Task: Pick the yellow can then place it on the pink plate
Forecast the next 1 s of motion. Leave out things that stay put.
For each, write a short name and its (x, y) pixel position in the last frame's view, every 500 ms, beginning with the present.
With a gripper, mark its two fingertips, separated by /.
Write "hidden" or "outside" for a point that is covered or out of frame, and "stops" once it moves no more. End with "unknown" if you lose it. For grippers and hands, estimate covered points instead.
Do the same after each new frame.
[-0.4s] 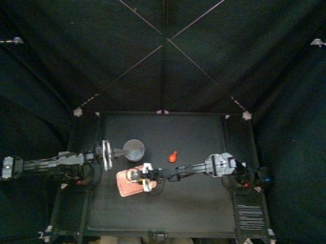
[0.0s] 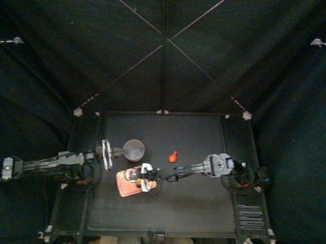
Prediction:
right gripper: (138, 185)/(137, 173) (135, 181)/(134, 168) (160, 168)/(160, 156)

